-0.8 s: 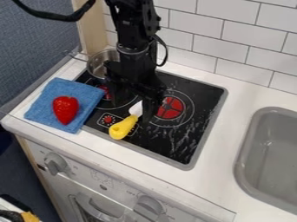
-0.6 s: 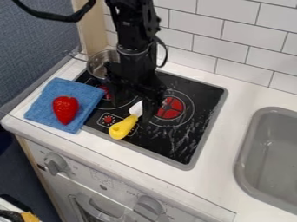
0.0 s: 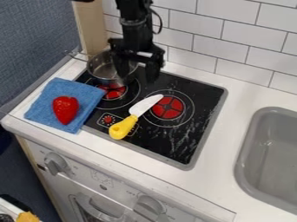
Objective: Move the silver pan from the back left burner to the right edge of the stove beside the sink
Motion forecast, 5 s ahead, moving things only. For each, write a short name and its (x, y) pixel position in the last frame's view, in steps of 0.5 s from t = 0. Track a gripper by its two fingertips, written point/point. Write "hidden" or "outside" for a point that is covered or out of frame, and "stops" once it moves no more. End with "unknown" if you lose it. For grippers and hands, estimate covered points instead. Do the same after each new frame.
silver pan: (111, 68) (111, 68) (110, 69) (117, 64) (143, 71) (171, 83) (200, 94) (211, 99) stops
black robot gripper: (123, 77)/(151, 82) (123, 72)/(145, 77) (128, 77)/(139, 80) (139, 73)/(145, 74) (161, 79)/(172, 83) (184, 90)/(201, 97) (207, 101)/(230, 111) (210, 98)/(238, 110) (199, 87)/(231, 101) (190, 78)/(226, 93) (190, 78)/(226, 93)

